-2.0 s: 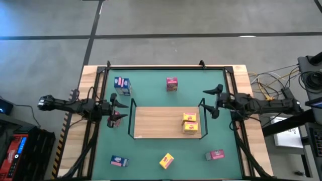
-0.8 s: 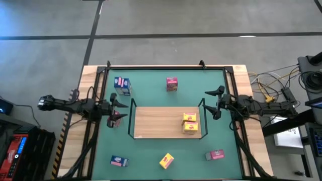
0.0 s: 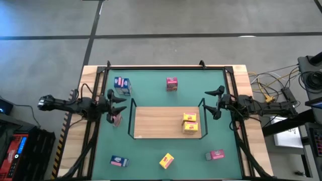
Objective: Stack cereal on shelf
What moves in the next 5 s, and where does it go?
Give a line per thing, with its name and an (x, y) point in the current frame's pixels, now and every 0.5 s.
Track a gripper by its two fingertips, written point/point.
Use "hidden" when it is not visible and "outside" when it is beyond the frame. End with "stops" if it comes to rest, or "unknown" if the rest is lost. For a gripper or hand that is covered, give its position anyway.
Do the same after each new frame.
robot's left gripper: (126, 100)/(126, 106) (124, 91)/(126, 97) (134, 89)/(137, 94) (142, 91)/(146, 96) (142, 92)/(147, 101) (139, 82)/(148, 92) (125, 80)/(137, 86) (111, 96)/(124, 99) (108, 109)/(120, 112) (107, 115)/(119, 118) (110, 116)/(118, 119)

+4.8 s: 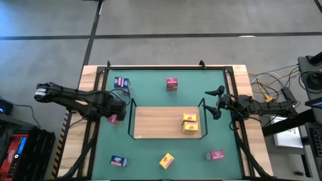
pink cereal box: (115, 119) (115, 119) (116, 109) (124, 85) (140, 90) (153, 104) (164, 121) (170, 130) hidden hidden hidden
robot's left gripper: (109, 116)/(119, 119) (112, 116)/(118, 118) (115, 108)/(119, 109) (121, 86)/(125, 89) (136, 87)/(139, 91) (151, 104)/(153, 109) (160, 119)/(161, 124) (167, 128)/(167, 134) stops

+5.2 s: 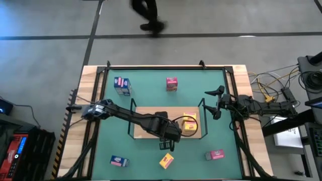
robot's left gripper: (167, 129)/(168, 135) (167, 128)/(168, 137) (168, 127)/(169, 136) (170, 129)/(170, 134) (172, 127)/(173, 132) (172, 125)/(172, 133) (166, 121)/(167, 133) (149, 117)/(155, 127) (121, 135)/(132, 140) (105, 158)/(116, 151) (111, 164)/(121, 155)

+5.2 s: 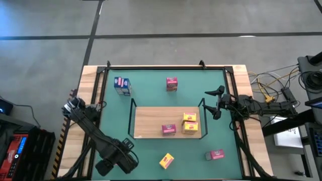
robot's left gripper: (112, 164)/(122, 155) (113, 150)/(124, 152) (122, 139)/(127, 150) (121, 149)/(123, 161) (121, 154)/(120, 167) (122, 156)/(119, 169) (119, 156)/(116, 169) (119, 156)/(117, 165) (121, 157)/(120, 162) (124, 158)/(122, 163) (133, 148)/(132, 153)

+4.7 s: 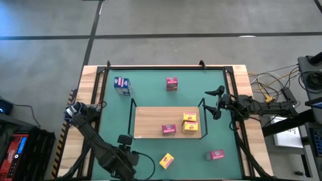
robot's left gripper: (128, 154)/(126, 159) (136, 145)/(135, 151) (143, 134)/(141, 139) (144, 130)/(142, 135) (145, 130)/(144, 135) (145, 128)/(144, 133) (145, 128)/(144, 134) (146, 125)/(144, 134) (147, 122)/(144, 134) (148, 118)/(146, 130) (147, 106)/(142, 117)

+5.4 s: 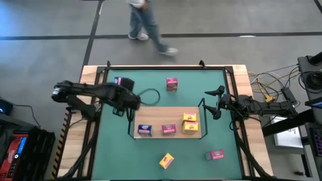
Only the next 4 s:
robot's left gripper: (130, 91)/(127, 101) (120, 80)/(124, 90) (118, 71)/(127, 78) (118, 71)/(127, 77) (116, 72)/(127, 77) (118, 77)/(129, 79) (121, 81)/(131, 83) stops

